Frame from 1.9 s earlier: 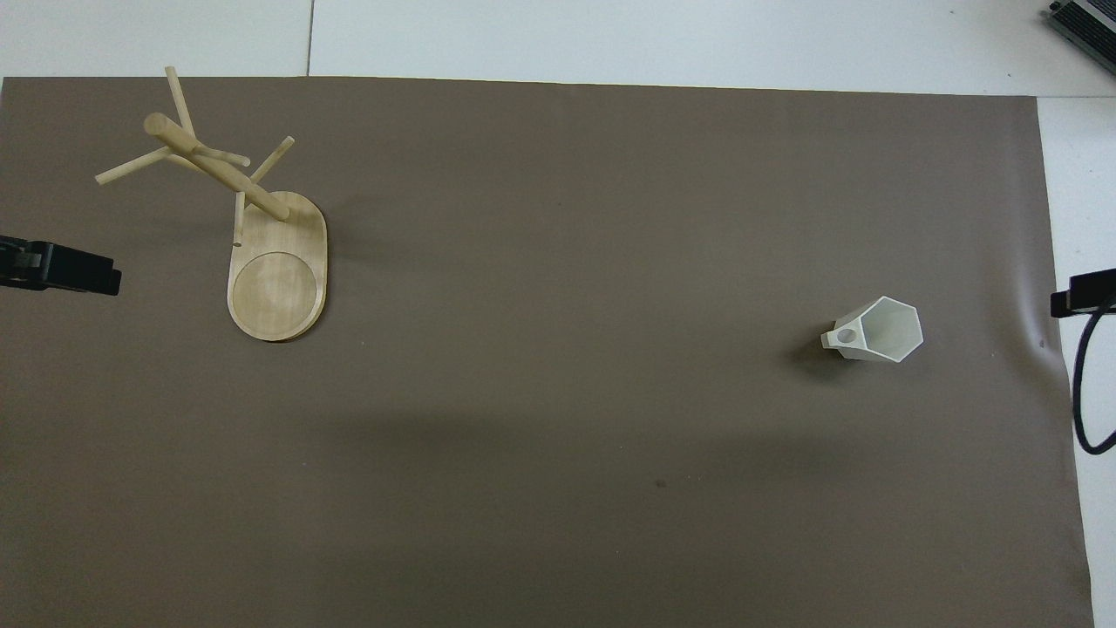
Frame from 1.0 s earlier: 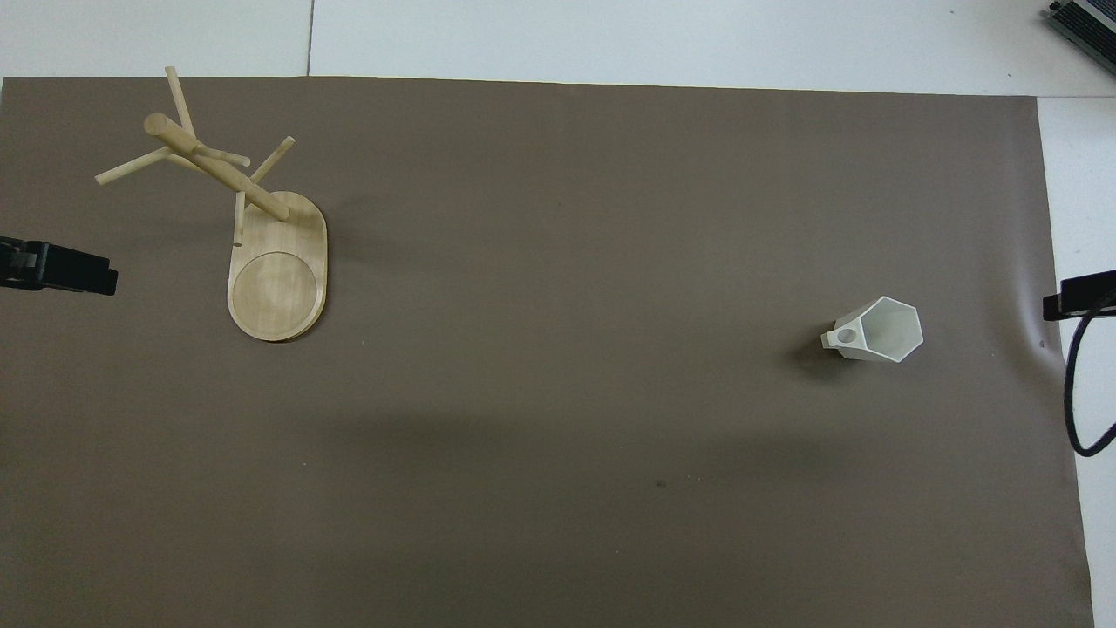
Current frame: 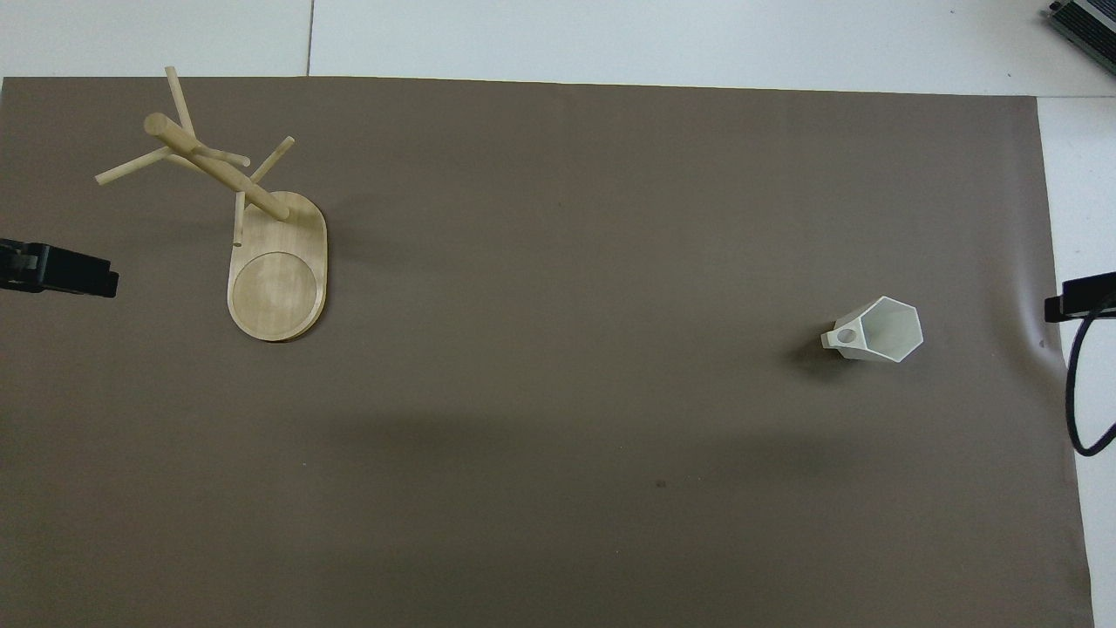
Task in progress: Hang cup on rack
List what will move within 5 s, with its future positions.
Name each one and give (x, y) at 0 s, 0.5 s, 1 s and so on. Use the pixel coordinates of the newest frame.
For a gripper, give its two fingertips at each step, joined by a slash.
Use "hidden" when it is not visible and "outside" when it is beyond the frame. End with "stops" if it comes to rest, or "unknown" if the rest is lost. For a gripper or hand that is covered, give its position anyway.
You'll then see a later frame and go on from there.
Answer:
white hexagonal cup: (877, 330) (877, 330) (877, 330) (877, 330) (877, 328) (878, 319) (869, 304) (802, 283) (660, 268) (492, 281) (372, 296)
robot's left gripper: (109, 282)/(4, 272) (110, 282)/(6, 272) (110, 282)/(6, 272) (108, 282)/(4, 272) (107, 283)/(3, 273) (106, 283)/(2, 273) (106, 283)/(2, 273) (91, 289)/outside (121, 290)/(31, 262) (185, 313)/(128, 251) (249, 355)/(222, 271)
robot's right gripper: outside/(1053, 311) (1040, 341)/(962, 332) (987, 325)/(917, 317) (963, 318)/(897, 311) (950, 323)/(888, 317) (923, 319)/(903, 317) (905, 313)/(903, 312) (859, 263)/(856, 263) (695, 262)/(692, 261) (540, 268)/(537, 268) (426, 286)/(422, 285)

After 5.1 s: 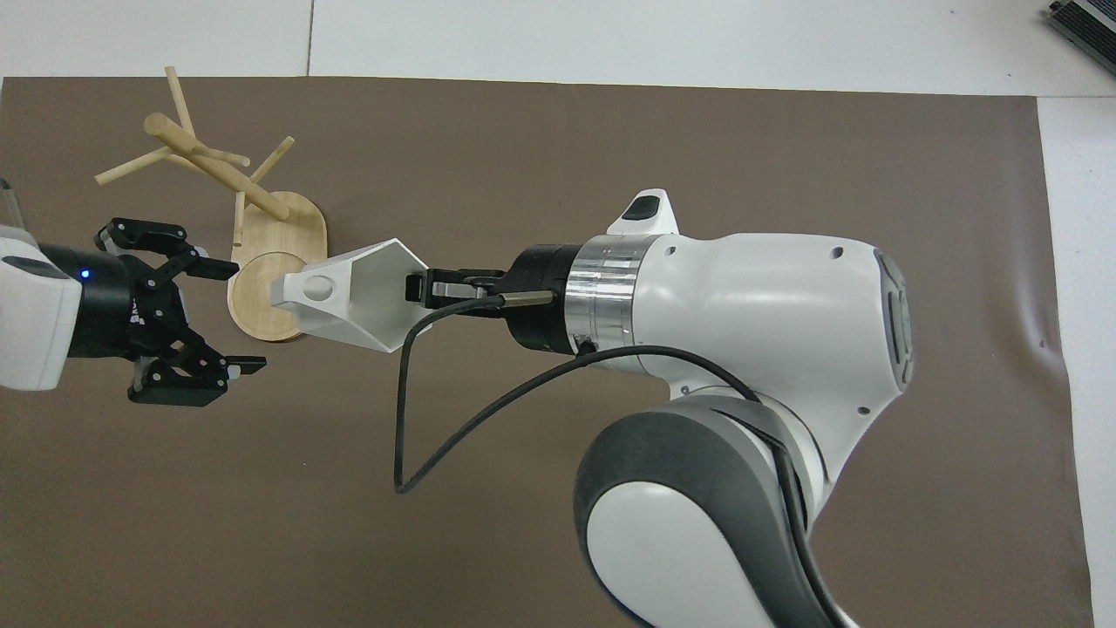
white hexagonal cup: (356, 298) (353, 300) (352, 300) (352, 300) (354, 299) (356, 291) (357, 287) (345, 276) (322, 252) (313, 228) (316, 215)
robot's left gripper: (257, 358)/(232, 273) (315, 391)/(295, 304) (307, 369)/(289, 277) (343, 354)/(324, 266) (346, 351)/(328, 259) (351, 342)/(337, 270) (353, 340)/(339, 273) (349, 337)/(334, 272) (318, 304)/(291, 249) (339, 282)/(295, 252) (339, 259)/(291, 243)
robot's right gripper: (417, 288)/(413, 287) (411, 291)/(407, 291) (411, 291)/(407, 291) (411, 291)/(407, 291) (413, 289)/(409, 288) (416, 286)/(412, 285) (420, 288)/(403, 286) (459, 291)/(384, 283) (655, 284)/(585, 273) (830, 317)/(750, 300) (934, 316)/(850, 294)

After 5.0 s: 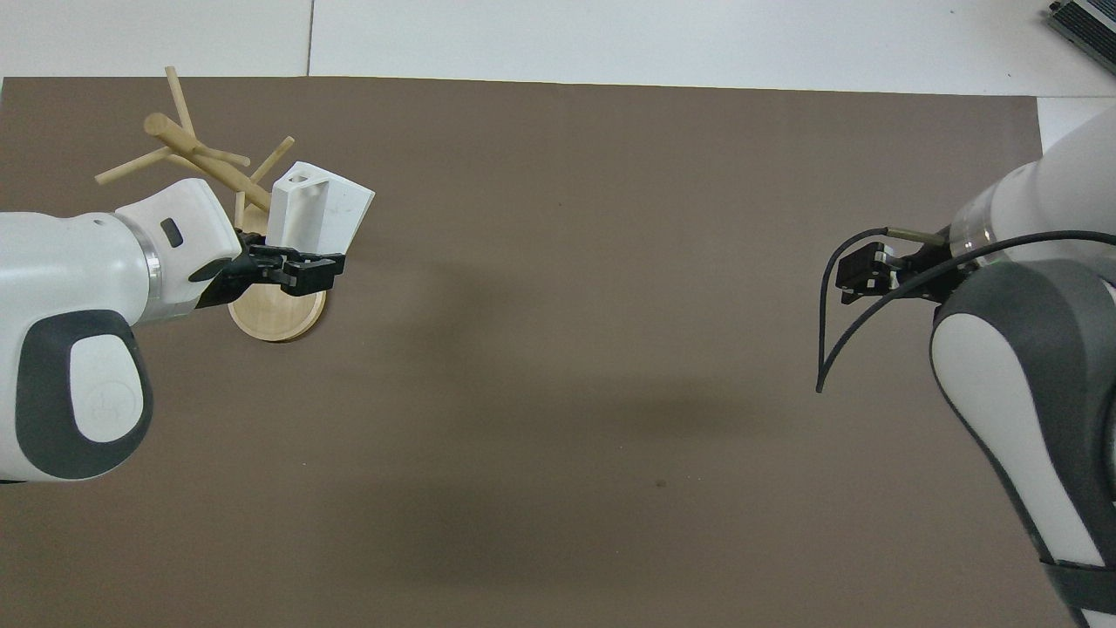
white hexagonal cup: (316, 215) (303, 199) (277, 178) (275, 174) (270, 173) (260, 173) (254, 177) stops
robot's left gripper: (339, 259)/(291, 243) (328, 241)/(280, 228) (305, 218)/(256, 210) (307, 208)/(259, 207) (304, 203)/(257, 206) (295, 203)/(249, 209) (293, 201)/(234, 211) (267, 203)/(200, 206) (199, 278)/(113, 268) (159, 306)/(60, 289) (160, 300)/(61, 284)
robot's right gripper: (935, 316)/(850, 294) (1040, 302)/(955, 283) (1085, 301)/(995, 279) (1102, 284)/(1009, 261) outside/(1061, 256) outside/(1053, 259) outside/(1040, 267) stops

